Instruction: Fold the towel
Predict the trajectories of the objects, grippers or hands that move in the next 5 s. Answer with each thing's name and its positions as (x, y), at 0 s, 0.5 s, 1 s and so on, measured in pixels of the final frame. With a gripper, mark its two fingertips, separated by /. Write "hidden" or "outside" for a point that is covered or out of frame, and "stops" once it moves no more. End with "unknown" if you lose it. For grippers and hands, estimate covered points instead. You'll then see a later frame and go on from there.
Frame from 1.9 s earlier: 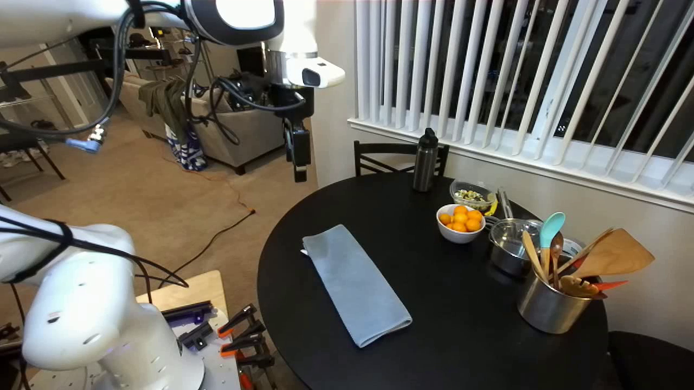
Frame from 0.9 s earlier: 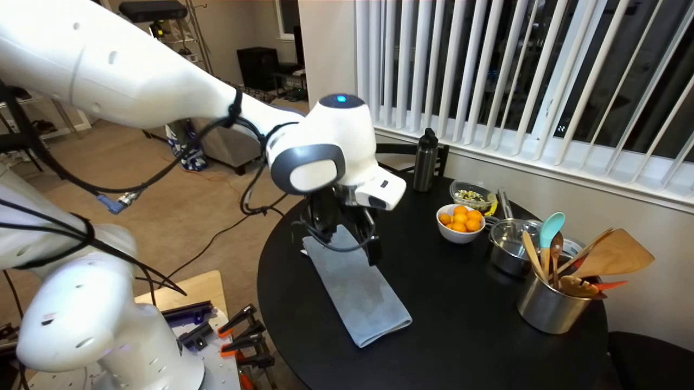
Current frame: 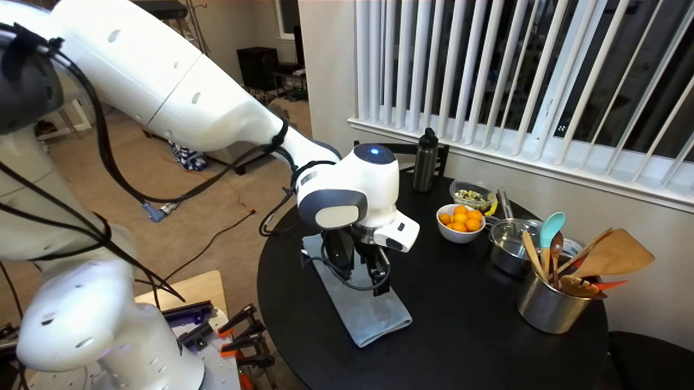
gripper: (377, 294)/(365, 265) (379, 287)/(363, 257) (390, 339)/(370, 305) (396, 347)/(378, 314) (400, 341)/(384, 307) (396, 345)/(383, 311) (393, 340)/(379, 307) (385, 323)/(371, 293) (383, 325)/(373, 303) (380, 324)/(377, 317) (384, 324)/(383, 321)

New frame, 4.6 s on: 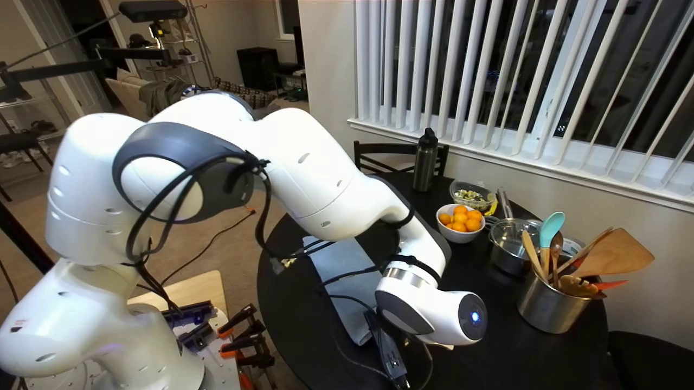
blue towel: (356, 285) (359, 290) (362, 294) (360, 287) (357, 280) (355, 278) (354, 275) stops
gripper: (379, 323)/(378, 319) (389, 325)/(388, 322) (403, 327)/(401, 324) (381, 296)/(380, 294) (361, 261)/(360, 259) (355, 257)/(353, 256) (353, 253)/(352, 252) (353, 252)/(351, 250) (349, 250)/(347, 249) (348, 248)/(347, 246) (353, 253)/(343, 243)

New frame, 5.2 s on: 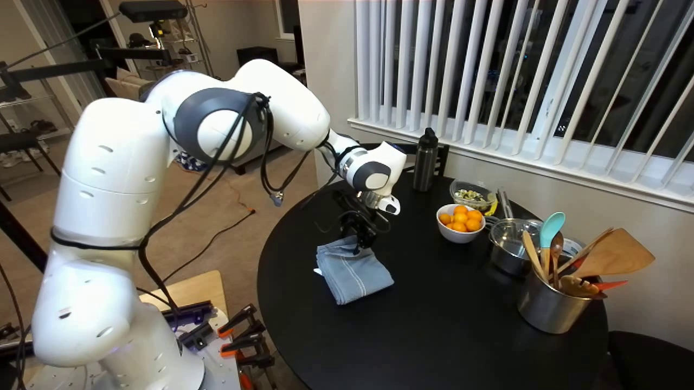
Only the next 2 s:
gripper: (355, 253)/(343, 240) (356, 244)/(339, 227) (362, 247)/(345, 231) (376, 249)/(356, 232) (378, 246)/(359, 228)

